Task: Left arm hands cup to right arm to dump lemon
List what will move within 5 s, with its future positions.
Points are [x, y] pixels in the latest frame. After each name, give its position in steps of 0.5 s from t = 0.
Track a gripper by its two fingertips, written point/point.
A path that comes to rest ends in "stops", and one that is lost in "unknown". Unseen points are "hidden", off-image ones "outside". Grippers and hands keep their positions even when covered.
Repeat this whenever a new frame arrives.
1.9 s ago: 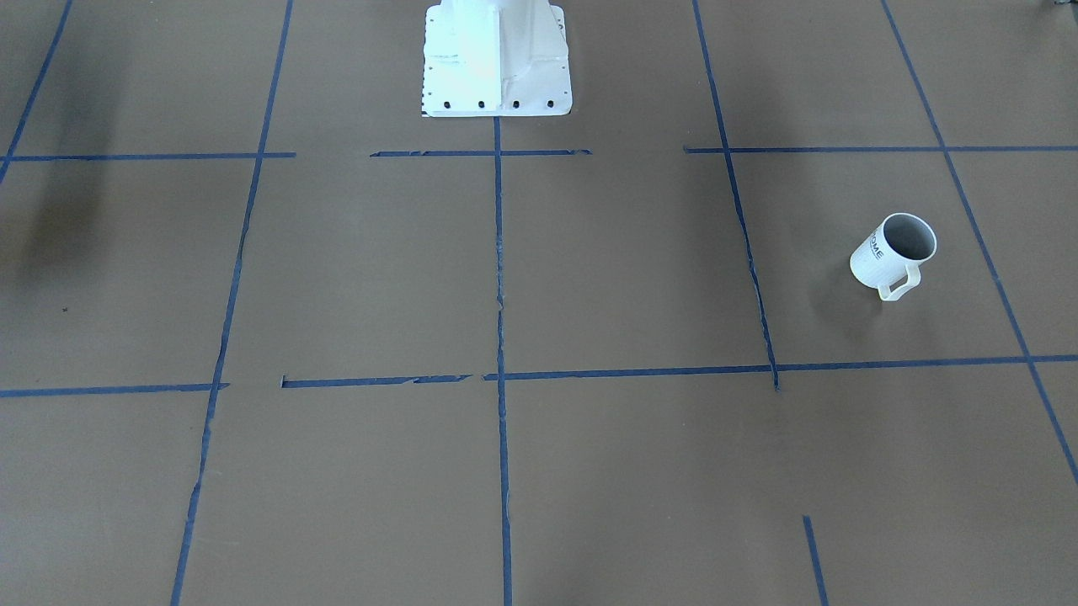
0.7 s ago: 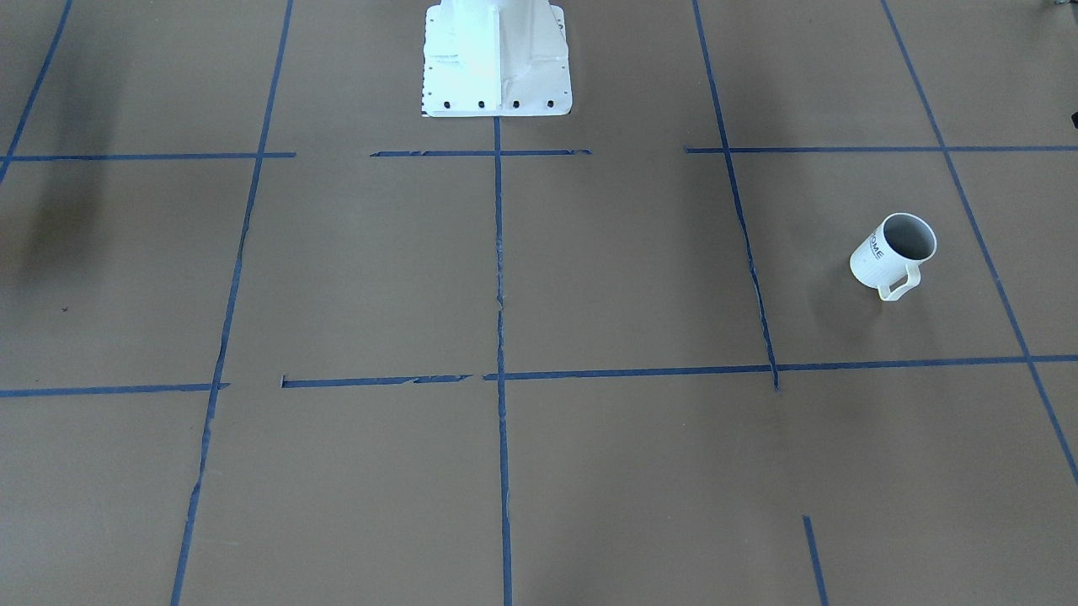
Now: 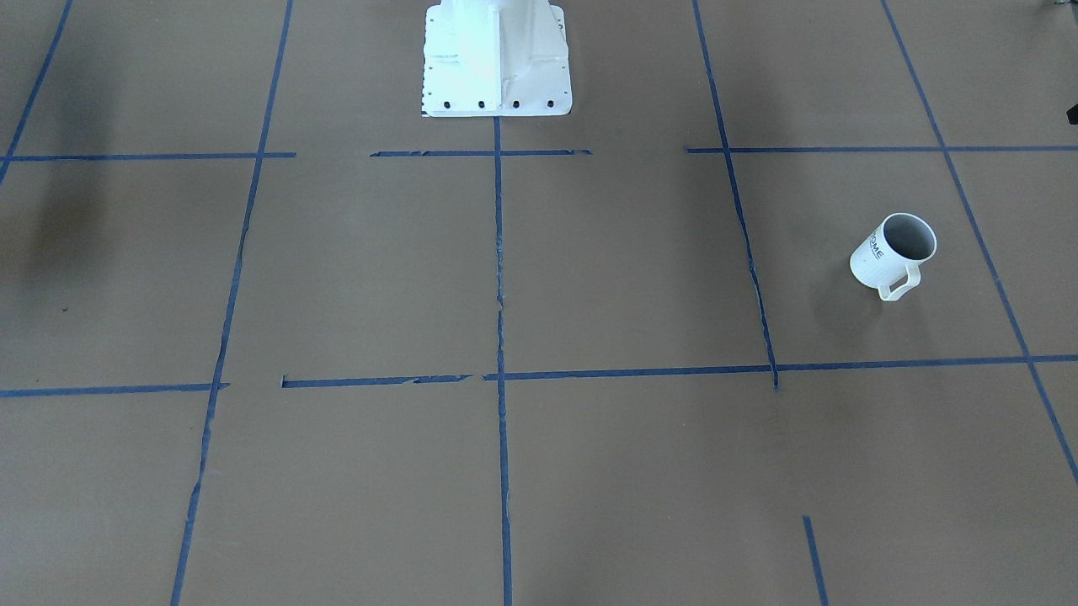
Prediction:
white mug: [893, 254] [893, 254] [893, 254] [893, 254] [887, 255] [866, 258] [844, 261] [727, 259] [608, 257] [556, 272] [536, 285]
yellow-green lemon: hidden hidden hidden hidden hidden hidden hidden hidden [568, 261] [555, 276] [536, 288]
robot's left gripper: outside/[1070, 121] outside/[1035, 134] [1027, 202]/[972, 195] [985, 241]/[930, 234] [968, 252]/[913, 245] [938, 253]/[921, 251] [884, 252]/[882, 252] [729, 245]/[727, 245] [623, 232]/[621, 232] [581, 257]/[578, 258] [570, 274]/[567, 275]
robot's right gripper: outside outside outside outside outside outside outside [83, 203]/[12, 228] [218, 232]/[146, 264] [350, 217]/[282, 253] [438, 188]/[374, 220]

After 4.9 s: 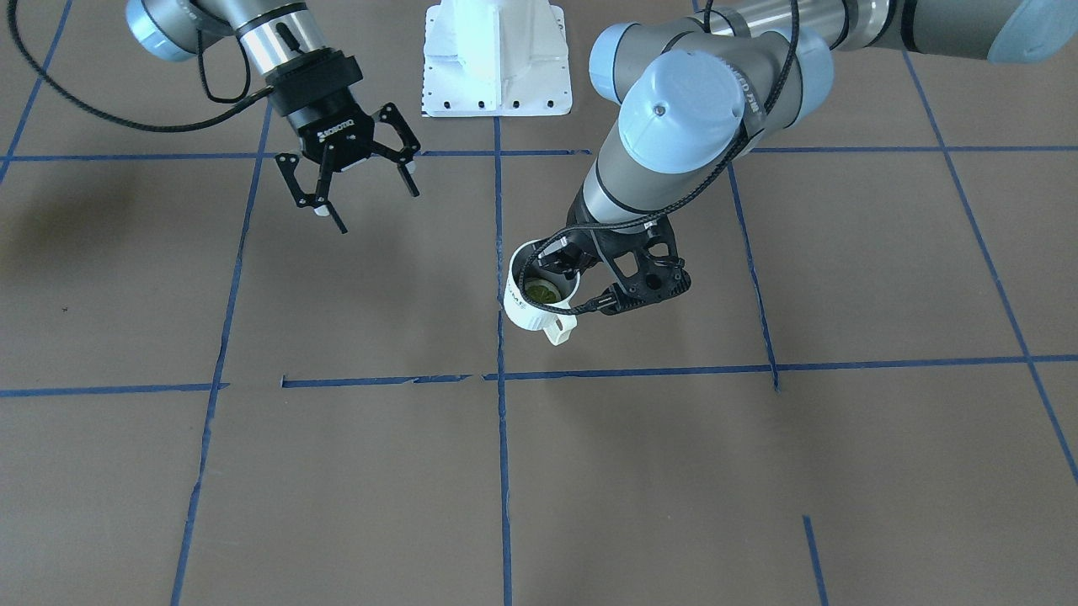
white mug: [541, 290] [521, 270] [502, 249] [487, 226] [478, 213] [468, 201] [460, 191] [457, 187] [452, 184] [448, 182] [417, 181]
yellow-green lemon: [541, 293] [521, 274] [502, 254] [487, 232] [478, 219] [468, 206] [460, 196] [457, 192] [452, 189] [448, 188] [418, 188]
robot's left gripper: [570, 273]/[567, 274] [553, 258]/[551, 258] [532, 236]/[529, 236] [520, 213]/[517, 213] [505, 195]/[502, 195] [497, 184]/[495, 184] [491, 175]/[488, 175] [488, 171]/[485, 171] [488, 167]/[479, 167] [512, 143]/[454, 141] [551, 133]/[479, 131]
robot's right gripper: [423, 194]/[358, 227] [473, 178]/[409, 207] [490, 173]/[428, 201] [491, 175]/[429, 203] [487, 182]/[425, 207] [487, 183]/[425, 208] [487, 184]/[425, 209] [484, 189]/[424, 212] [485, 190]/[431, 210] [485, 187]/[432, 206] [439, 195]/[382, 212]

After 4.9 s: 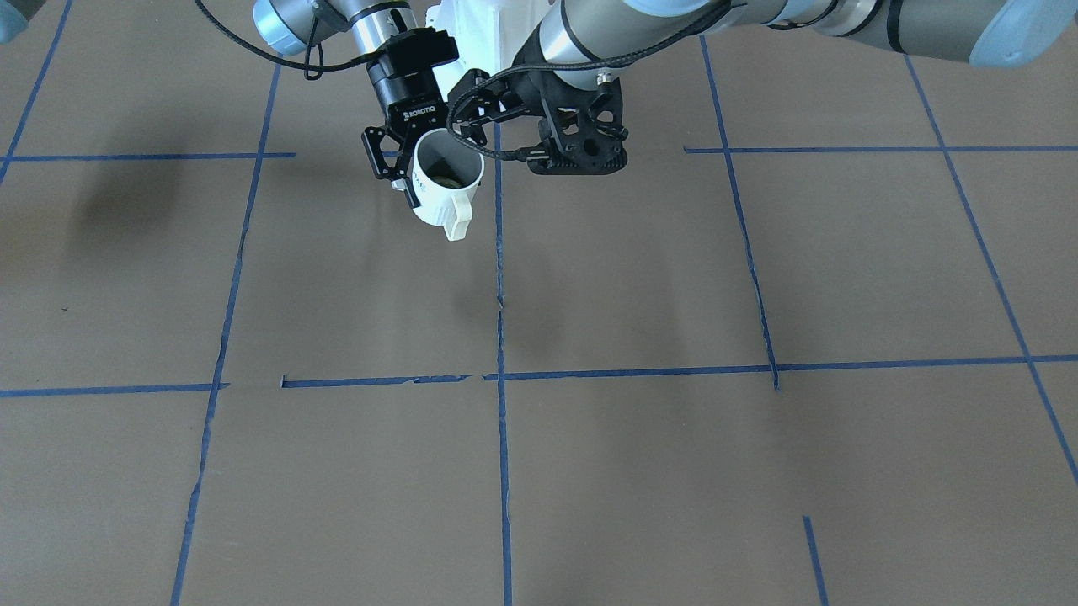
white mug: [445, 180] [331, 184] [215, 191] [91, 207] [0, 219] hidden hidden hidden hidden hidden hidden
yellow-green lemon: [445, 187] [333, 191] [253, 194] hidden hidden hidden hidden hidden hidden hidden hidden
robot's left gripper: [544, 132]/[471, 129] [573, 155]/[504, 155] [584, 165]/[517, 167] [586, 166]/[518, 168] [588, 169]/[521, 172] [590, 170]/[522, 174] [590, 164]/[522, 167] [590, 164]/[523, 166] [589, 159]/[521, 161] stops
robot's right gripper: [461, 191]/[406, 209] [324, 205]/[258, 216] [199, 202]/[128, 210] [84, 221]/[18, 226] outside outside outside outside outside outside outside

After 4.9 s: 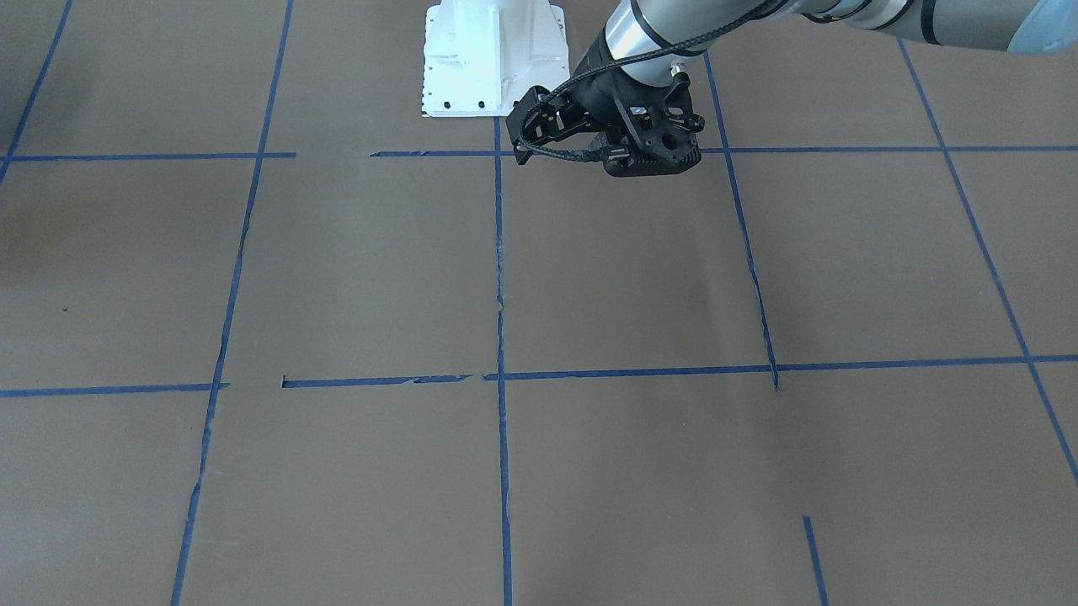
white mug: hidden hidden hidden hidden hidden hidden hidden [216, 313] [356, 287] [407, 269] [439, 260]
robot's left gripper: [588, 154]/[520, 155] [588, 149]/[519, 150] [589, 148]/[520, 149] [590, 146]/[522, 146] [591, 146]/[522, 147] [592, 150]/[524, 151] [594, 154]/[526, 155] [594, 162]/[526, 164] [592, 179]/[522, 182] [554, 211]/[480, 219] [521, 227]/[446, 239]
robot's right gripper: outside outside outside outside outside outside outside/[43, 332] [263, 317]/[230, 338] [408, 290]/[352, 311] [450, 276]/[389, 292] [485, 262]/[423, 274]

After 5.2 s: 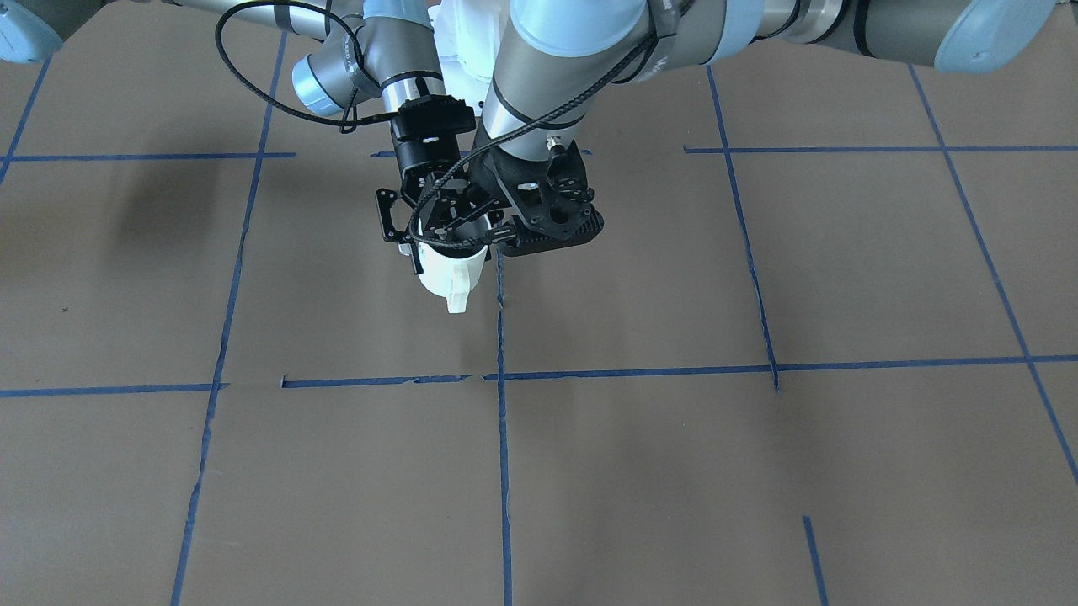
white mug: [450, 258] [454, 259] [458, 259] [458, 256] [458, 242] [527, 239] [625, 242] [732, 250] [854, 265] [895, 262] [898, 251]
robot's left gripper: [515, 225]/[443, 236] [515, 224]/[454, 234] [506, 228]/[469, 234] [498, 220]/[489, 221] [494, 212]/[492, 212] [502, 199]/[500, 200] [605, 201]/[603, 201] [798, 233]/[795, 233] [922, 247]/[920, 246] [930, 245]/[928, 245] [933, 230]/[929, 230]
robot's right gripper: [489, 261]/[428, 273] [489, 264]/[427, 276] [491, 264]/[429, 276] [494, 262]/[427, 275] [493, 267]/[426, 279] [494, 266]/[433, 278] [474, 279]/[414, 292] [397, 307]/[330, 326] [272, 345]/[196, 366] [135, 337]/[59, 357] [97, 324]/[24, 344]

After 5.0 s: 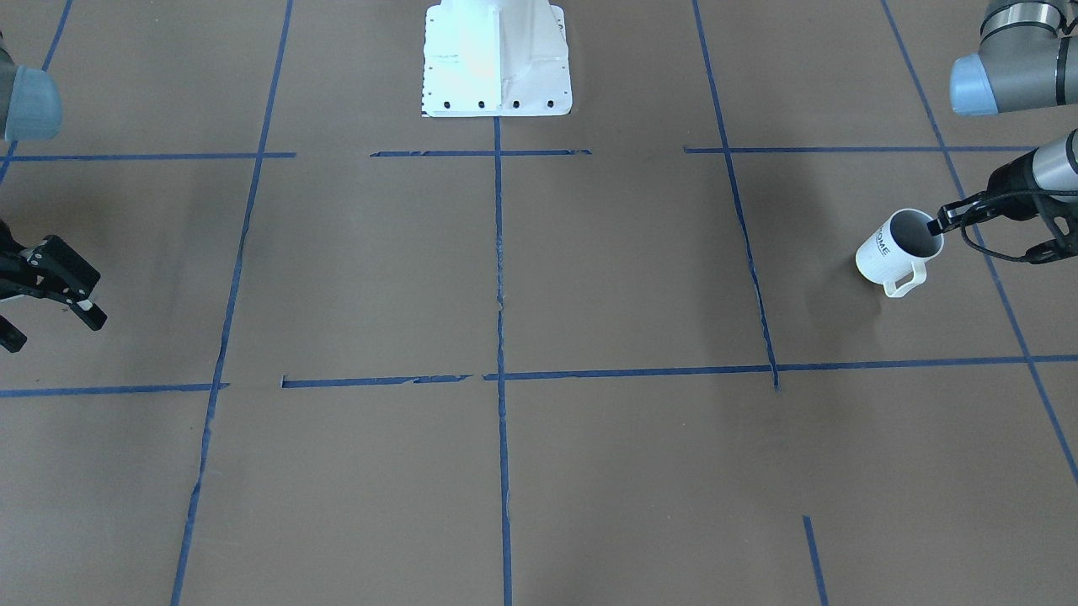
robot's left gripper: [933, 230]/[929, 230] [946, 232]/[918, 236] [1038, 233]/[985, 233] outside/[1053, 223] outside/[1076, 214] outside outside outside outside outside outside
robot's right gripper: [94, 323]/[21, 343] [52, 314]/outside [4, 289]/outside outside outside outside outside outside outside outside outside

